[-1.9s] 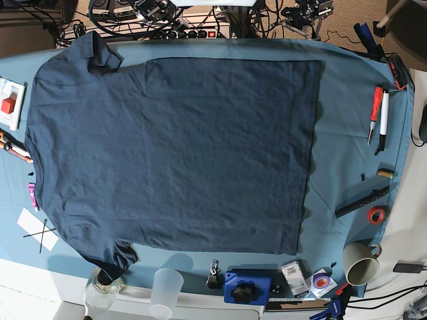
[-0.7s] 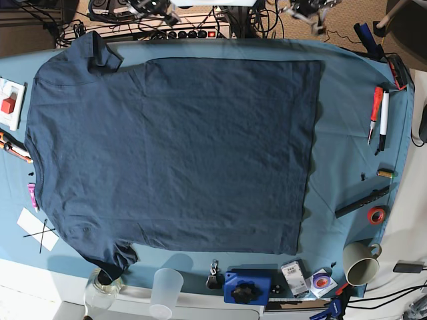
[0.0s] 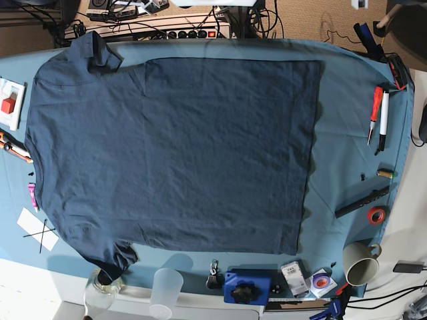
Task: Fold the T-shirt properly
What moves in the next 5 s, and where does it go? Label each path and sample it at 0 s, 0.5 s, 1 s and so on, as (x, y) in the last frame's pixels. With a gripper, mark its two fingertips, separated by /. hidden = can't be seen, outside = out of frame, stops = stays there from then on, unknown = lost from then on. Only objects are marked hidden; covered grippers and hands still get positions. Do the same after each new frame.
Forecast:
robot's left gripper: outside outside (361, 18)/(361, 18) (362, 25)/(361, 25) (361, 30)/(361, 30) (361, 30)/(361, 30) (362, 32)/(362, 32) (363, 37)/(362, 37) (363, 37)/(362, 37) (363, 38)/(362, 38) (360, 65)/(359, 65)
robot's right gripper: outside outside (87, 18)/(86, 18) (79, 28)/(61, 35) (81, 41)/(67, 42) (83, 47)/(70, 46) (95, 41)/(82, 39) (90, 39)/(79, 34) (99, 41)/(92, 37) (97, 52)/(92, 50) (90, 52)/(89, 52)

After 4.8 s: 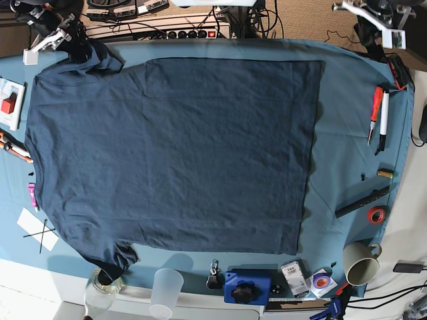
dark blue T-shirt: (169, 153) (169, 153) (169, 153) (169, 153) (169, 153) (169, 152) (176, 144) (187, 131) (189, 136) (188, 147) (188, 157)
robot's left gripper: (365, 47)/(364, 47) (367, 79)/(367, 79) (346, 79)/(334, 81) (327, 76)/(318, 78) (305, 79)/(295, 80) (297, 78)/(296, 78) (307, 52)/(307, 52) (329, 48)/(328, 48) (334, 58)/(333, 58) (335, 76)/(334, 76) (337, 97)/(336, 97)
robot's right gripper: (90, 55)/(89, 54) (90, 51)/(89, 51) (87, 50)/(87, 50) (80, 52)/(80, 52) (80, 53)/(80, 53) (79, 60)/(79, 60) (69, 48)/(68, 48) (66, 31)/(66, 31) (60, 56)/(59, 56) (78, 79)/(77, 80) (50, 117)/(49, 117)

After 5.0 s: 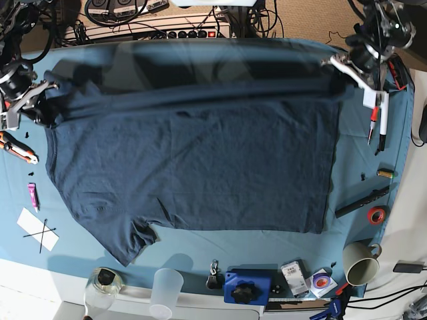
dark blue T-shirt: (188, 157) (187, 163) (187, 168) (186, 172) (186, 174) stops
robot's left gripper: (337, 97)/(336, 97) (334, 121)/(334, 121) (326, 149)/(325, 149) (331, 167)/(330, 167) (327, 168)/(326, 168) (326, 180)/(326, 180) (334, 179)/(318, 177) (339, 180)/(324, 181) (345, 172)/(331, 169) (333, 118)/(317, 109) (314, 100)/(296, 90)
robot's right gripper: (50, 117)/(49, 117) (51, 128)/(51, 128) (66, 143)/(65, 143) (70, 157)/(69, 157) (73, 174)/(72, 174) (74, 172)/(73, 172) (67, 176)/(60, 175) (28, 177)/(22, 174) (16, 174)/(10, 171) (35, 145)/(27, 142) (58, 120)/(49, 116)

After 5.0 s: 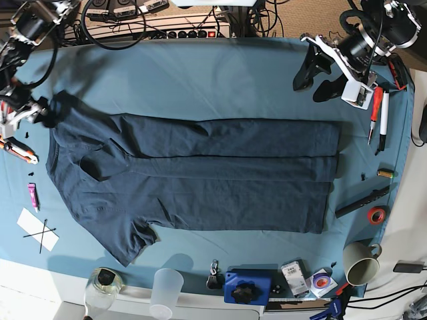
dark blue T-shirt: (186, 175) (186, 175) (186, 175) (186, 175) (186, 175) (186, 175) (186, 175) (188, 168) (191, 152) (195, 134) (202, 121)
robot's left gripper: (314, 100)/(296, 90) (313, 100)/(295, 91) (314, 104)/(296, 94) (328, 121)/(327, 121) (345, 131)/(328, 132) (332, 129)/(320, 133) (319, 142)/(317, 143) (317, 134)/(316, 134) (324, 112)/(322, 112) (336, 86)/(335, 86) (346, 81)/(344, 81)
robot's right gripper: (58, 120)/(49, 116) (72, 119)/(64, 115) (75, 119)/(70, 117) (74, 120)/(74, 119) (72, 119)/(71, 118) (72, 117)/(72, 117) (72, 118)/(72, 117) (71, 116)/(70, 115) (61, 105)/(61, 105) (53, 82)/(52, 82) (61, 72)/(60, 72)

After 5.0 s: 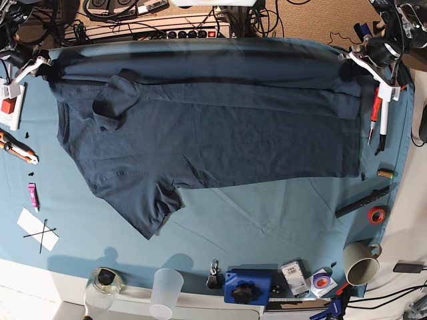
robot's left gripper: (346, 81)/(344, 81) (366, 87)/(355, 88) (367, 105)/(355, 103) (347, 122)/(332, 119) (345, 121)/(331, 118) (346, 122)/(332, 120) (345, 122)/(331, 120) (345, 122)/(331, 120) (345, 122)/(331, 120) (345, 123)/(331, 120) (344, 127)/(330, 124)
robot's right gripper: (61, 72)/(60, 72) (55, 85)/(50, 85) (54, 140)/(48, 140) (72, 186)/(60, 186) (96, 172)/(84, 171) (96, 155)/(95, 155) (95, 130)/(94, 131) (92, 117)/(88, 119) (73, 171)/(64, 174) (98, 183)/(91, 182) (125, 183)/(118, 182)

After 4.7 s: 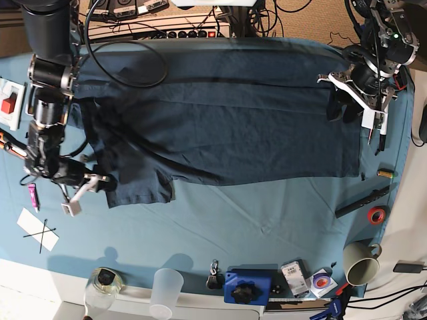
dark blue T-shirt: (209, 118) (209, 118) (209, 118) (209, 118) (208, 118) (207, 119) (206, 115) (206, 107) (207, 98) (208, 91) (207, 90)
robot's left gripper: (344, 123)/(330, 121) (352, 137)/(337, 133) (361, 162)/(347, 160) (356, 172)/(344, 173) (342, 167)/(340, 168) (333, 168)/(332, 168) (334, 160)/(334, 160) (347, 145)/(346, 145) (348, 130)/(347, 130) (362, 121)/(361, 120) (360, 125)/(351, 122)
robot's right gripper: (118, 180)/(110, 179) (125, 182)/(118, 181) (122, 177)/(115, 176) (117, 175)/(109, 174) (113, 172)/(113, 172) (109, 189)/(109, 189) (101, 178)/(101, 178) (83, 157)/(82, 157) (76, 135)/(76, 135) (81, 109)/(80, 109) (82, 102)/(81, 102)

